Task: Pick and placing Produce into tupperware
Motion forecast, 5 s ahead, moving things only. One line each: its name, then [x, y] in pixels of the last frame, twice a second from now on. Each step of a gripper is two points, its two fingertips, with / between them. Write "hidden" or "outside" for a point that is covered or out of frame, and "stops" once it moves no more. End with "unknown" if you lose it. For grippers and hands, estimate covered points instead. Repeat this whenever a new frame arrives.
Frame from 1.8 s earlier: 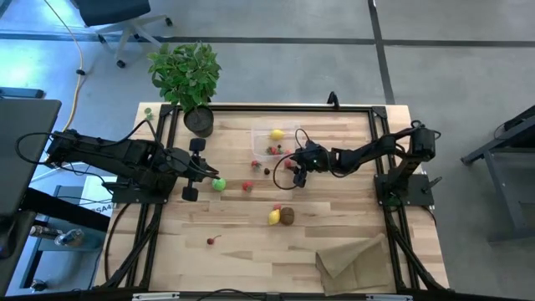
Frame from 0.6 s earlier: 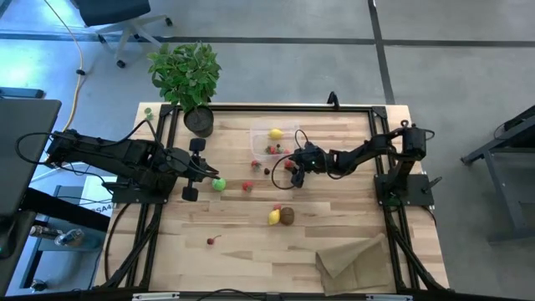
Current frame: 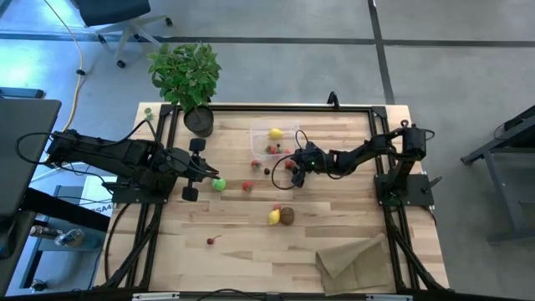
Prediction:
robot's right gripper: [286, 167]/[290, 159] [286, 167]/[288, 161] [285, 168]/[288, 162] [286, 168]/[287, 163] [285, 169]/[286, 165] [282, 172]/[284, 168] [275, 164]/[276, 160] [271, 130]/[273, 126] [272, 141]/[274, 138] [274, 144]/[276, 141] [275, 146]/[278, 143]

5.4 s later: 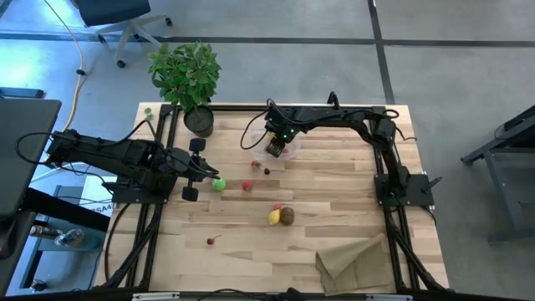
robot's right gripper: [274, 146]/[277, 142] [273, 147]/[277, 141] [273, 133]/[277, 127] [291, 146]/[297, 139] [296, 169]/[304, 165] [299, 197]/[307, 194] [296, 198]/[304, 198] [291, 205]/[300, 206] [289, 211]/[298, 211] [283, 217]/[292, 218] [284, 214]/[298, 215]

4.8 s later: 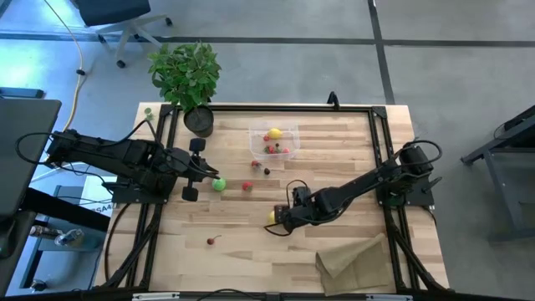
robot's right gripper: [284, 216]/[296, 216] [283, 215]/[297, 215] [281, 213]/[295, 213] [283, 216]/[297, 215] [287, 216]/[301, 215] [287, 217]/[300, 214] [290, 216]/[304, 213] [293, 215]/[304, 212] [293, 215]/[304, 211] [291, 216]/[302, 211] [284, 206]/[295, 200]

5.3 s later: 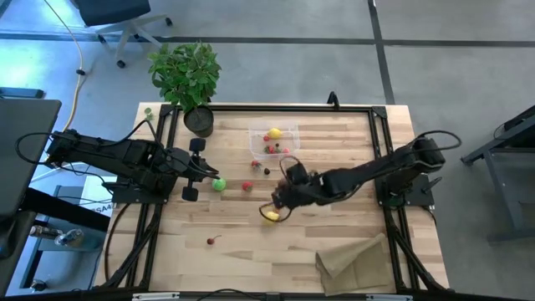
brown kiwi: [278, 201] [283, 157] [287, 124] [283, 133] [280, 139] [281, 141] stops
robot's right gripper: [277, 189]/[287, 183] [274, 144]/[283, 138] [280, 127]/[288, 122] [277, 137]/[284, 129] [278, 142]/[285, 135] [280, 144]/[286, 136] [279, 145]/[286, 137] [277, 145]/[284, 137] [276, 146]/[284, 136] [277, 140]/[285, 131] [279, 144]/[284, 131]

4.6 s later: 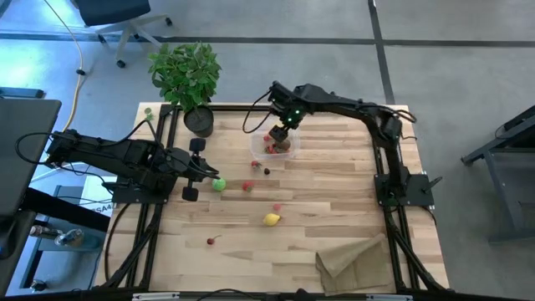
robot's right gripper: [277, 138]/[286, 129] [279, 151]/[282, 137] [267, 200]/[267, 183] [268, 226]/[267, 211] [278, 227]/[272, 213] [274, 224]/[270, 211] [272, 222]/[269, 209] [270, 223]/[267, 210] stops

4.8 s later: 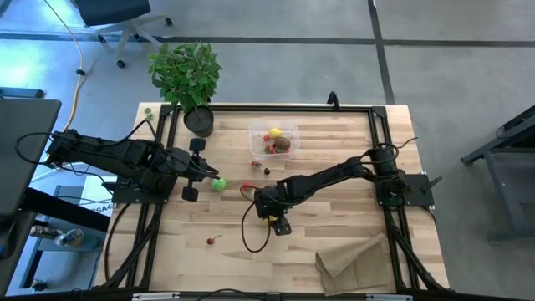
yellow pear: [271, 217] [271, 217] [271, 217] hidden hidden hidden hidden [262, 172] [274, 126] [273, 132] [271, 140]
robot's right gripper: [271, 226]/[268, 214] [272, 226]/[268, 213] [272, 225]/[268, 213] [272, 224]/[268, 213] [272, 223]/[269, 214] [272, 224]/[268, 214] [265, 225]/[261, 215] [259, 176]/[259, 165] [271, 129]/[275, 120] [270, 138]/[273, 131] [271, 148]/[272, 140]

